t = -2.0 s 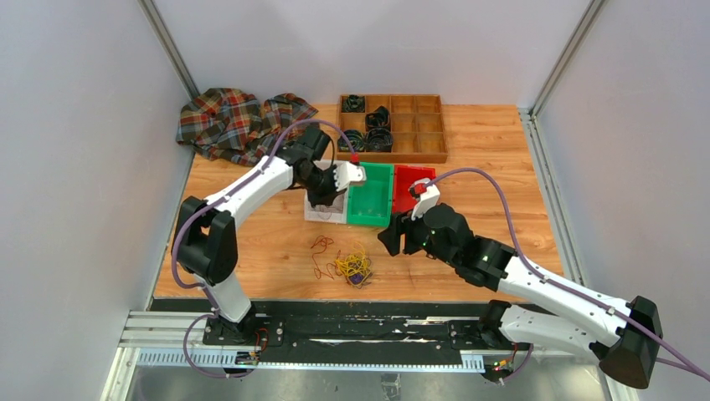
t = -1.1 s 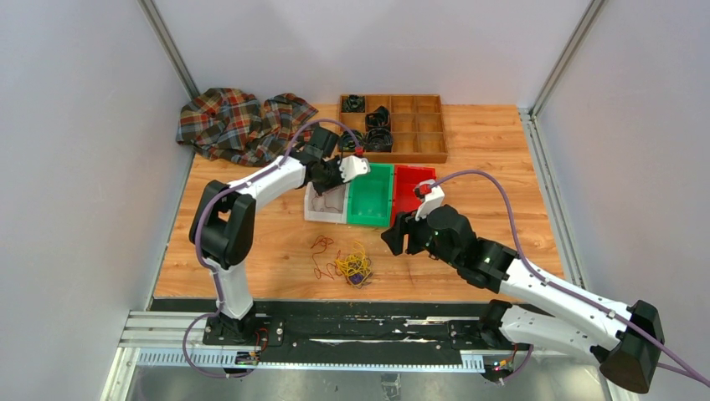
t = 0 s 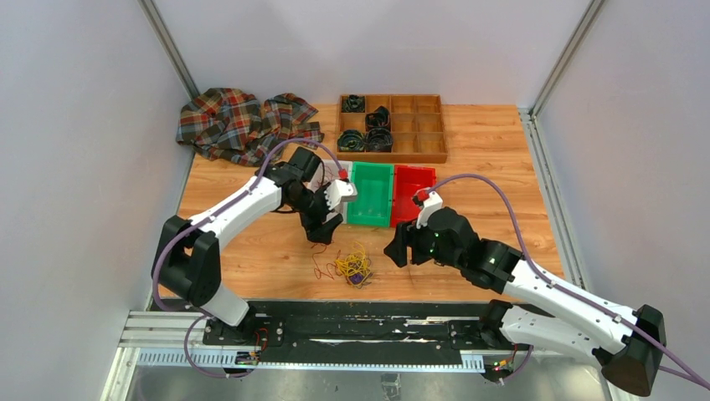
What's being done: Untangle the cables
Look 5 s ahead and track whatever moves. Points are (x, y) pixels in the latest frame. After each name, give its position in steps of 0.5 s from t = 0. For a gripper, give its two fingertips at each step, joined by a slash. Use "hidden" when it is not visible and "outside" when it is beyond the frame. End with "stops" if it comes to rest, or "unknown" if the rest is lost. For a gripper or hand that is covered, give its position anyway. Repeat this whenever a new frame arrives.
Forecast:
red cable: (324, 257) (323, 257) (324, 247) (323, 221) (309, 185) (292, 173) (275, 172) (270, 195) (301, 206) (332, 184) (341, 167)
purple cable: (356, 276) (356, 276) (356, 276) (356, 276) (357, 274) (357, 276) (352, 275) (320, 255) (315, 253) (317, 252) (319, 249)
yellow cable bundle: (354, 267) (354, 267) (354, 267) (355, 266) (357, 265) (357, 268) (352, 270) (327, 258) (318, 258) (322, 256) (325, 254)
robot's left gripper: (325, 222)/(331, 243) (326, 232)/(330, 245) (327, 210)/(327, 210) (315, 171)/(315, 171) (292, 115)/(292, 115) (236, 41)/(236, 41) (203, 16)/(203, 16) (223, 50)/(223, 50) (283, 147)/(283, 147) (306, 177)/(306, 177) (327, 172)/(331, 180)
robot's right gripper: (386, 249)/(405, 241) (386, 248)/(404, 241) (372, 244)/(392, 236) (318, 238)/(336, 224) (313, 250)/(326, 240) (318, 261)/(331, 252) (319, 260)/(328, 254) (311, 216)/(311, 216) (314, 175)/(314, 175) (315, 141)/(316, 141) (308, 110)/(309, 109)

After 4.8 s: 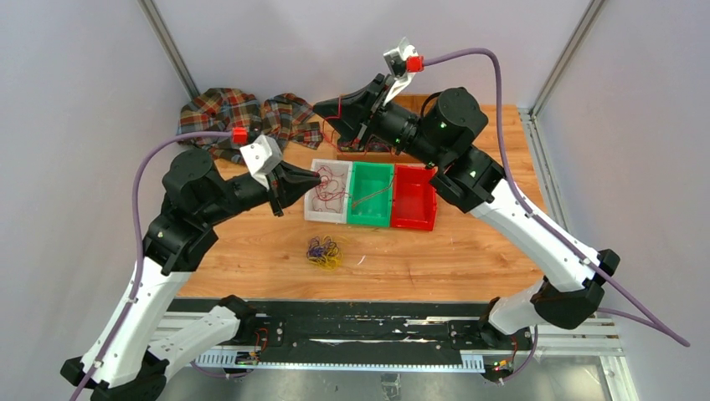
red cable: (344, 166) (334, 169) (335, 155) (344, 131) (336, 131) (332, 126) (327, 130) (329, 154) (330, 183) (331, 196) (331, 197)
robot's left gripper: (321, 175)/(323, 178) (327, 162)/(330, 167) (324, 165)/(326, 169) (314, 175)/(324, 193) (310, 188)/(321, 208) (306, 191)/(317, 212) (303, 187)/(317, 215) (300, 186)/(315, 215) (289, 176)/(308, 203) (283, 171)/(304, 196) (282, 171)/(303, 195)
robot's right gripper: (314, 106)/(314, 106) (303, 116)/(303, 116) (306, 118)/(307, 118) (326, 70)/(326, 70) (321, 67)/(322, 66) (313, 50)/(314, 50) (312, 44)/(313, 44) (308, 91)/(308, 91) (322, 144)/(322, 143) (333, 180)/(334, 179) (324, 176)/(332, 171)

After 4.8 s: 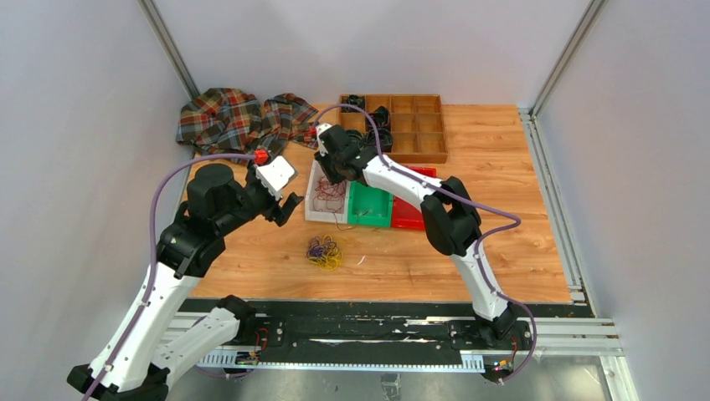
red cable: (331, 197) (331, 197) (331, 196) (331, 194) (331, 194) (331, 189) (331, 187) (331, 187) stops
robot's left gripper: (283, 172)/(304, 196) (277, 167)/(299, 191) (278, 163)/(300, 188) (291, 176)/(307, 197) (297, 180)/(310, 200) (295, 178)/(308, 198) (294, 177)/(307, 198) (292, 179)/(305, 200) (288, 181)/(301, 204) (285, 188)/(298, 211) (285, 189)/(297, 212)
robot's right gripper: (328, 178)/(333, 175) (320, 185)/(337, 174) (317, 174)/(336, 161) (351, 214)/(369, 205) (347, 213)/(360, 208) (353, 212)/(354, 212) (356, 201)/(360, 200) (346, 225)/(363, 225) (348, 221)/(357, 224) (348, 219)/(349, 219) (350, 206)/(351, 206)

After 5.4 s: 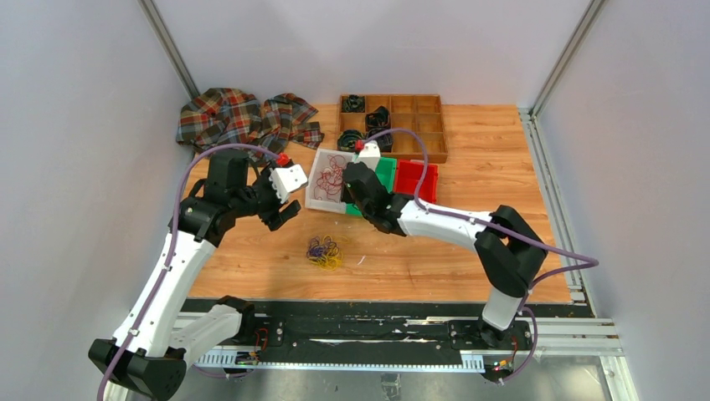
robot's left gripper: (286, 189)/(298, 213) (285, 190)/(297, 214) (285, 190)/(297, 214) (285, 188)/(297, 212) (282, 188)/(295, 211) (281, 188)/(295, 212) (279, 194)/(295, 218) (302, 231)/(309, 245) (308, 245)/(313, 254) (307, 242)/(307, 243) (308, 223)/(308, 224)
robot's right gripper: (343, 182)/(344, 182) (325, 177)/(326, 177) (328, 179)/(329, 179) (326, 180)/(338, 175) (335, 161)/(346, 157) (340, 178)/(346, 175) (333, 154)/(356, 144) (362, 234)/(380, 223) (363, 237)/(380, 227) (358, 233)/(374, 223) (328, 241)/(346, 225)

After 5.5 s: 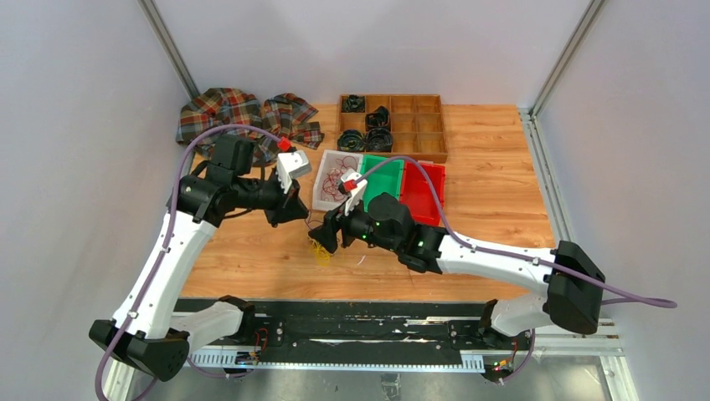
red cable: (338, 179) (338, 179) (338, 179) (338, 179) (338, 179) (338, 179) (338, 179) (338, 179) (338, 180) (338, 182) (336, 197)
purple cable: (315, 230) (310, 228) (313, 222) (311, 221) (309, 220) (304, 214) (284, 182) (265, 150) (283, 148) (337, 171) (347, 180)
yellow cable bundle: (321, 248) (314, 248) (319, 258) (321, 259) (323, 260) (323, 262) (310, 269) (298, 275) (292, 278) stops
robot's left gripper: (308, 214)/(309, 214) (309, 207)/(309, 207) (302, 182)/(302, 182) (279, 133)/(279, 133) (290, 164)/(290, 164) (288, 167)/(288, 167) (258, 129)/(258, 129) (173, 63)/(173, 63) (276, 110)/(276, 110) (331, 132)/(331, 132) (333, 131)/(333, 131)
robot's right gripper: (309, 232)/(325, 216) (301, 235)/(312, 226) (317, 252)/(326, 246) (324, 262)/(336, 254) (317, 239)/(335, 223) (298, 231)/(315, 218) (307, 241)/(324, 231) (325, 248)/(341, 240) (343, 188)/(363, 178) (398, 172)/(417, 170) (395, 179)/(400, 178)

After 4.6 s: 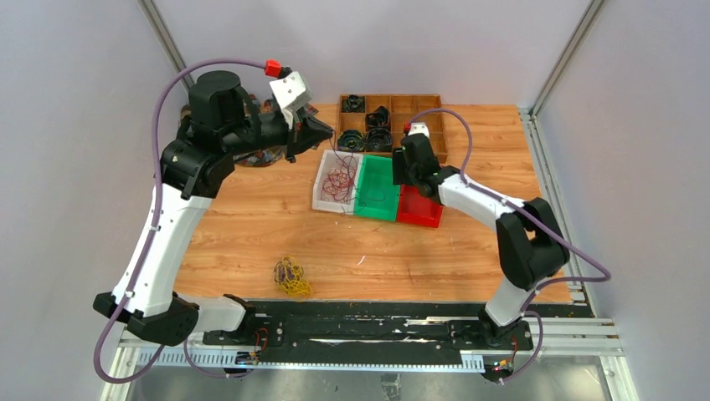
red cable: (338, 183) (336, 200) (312, 209) (308, 210) (308, 210) (308, 210) (308, 210) (310, 209) stops
purple cable: (345, 175) (347, 181) (348, 182) (348, 190) (348, 200) (350, 206) (353, 209) stops
white bin: (337, 182) (335, 197) (312, 207) stops
green bin: (379, 187) (378, 194) (355, 207) (351, 211) stops
red bin: (422, 194) (422, 191) (399, 207) (395, 213) stops
robot's left gripper: (333, 133)/(333, 133) (333, 131)/(333, 131) (334, 128)/(334, 128) (334, 150)/(334, 150) (333, 155)/(333, 155) (353, 187)/(353, 187) (354, 199)/(355, 202) (349, 174)/(357, 204) (285, 229)/(290, 259) (270, 254)/(276, 273) (277, 263)/(279, 270)
robot's right gripper: (397, 173)/(414, 172) (394, 179)/(398, 179) (373, 193)/(378, 194) (370, 197)/(383, 202) (382, 194)/(397, 200) (398, 197)/(412, 202) (405, 195)/(418, 199) (408, 190)/(421, 193) (390, 200)/(403, 200) (365, 217)/(378, 214) (364, 218)/(374, 215)

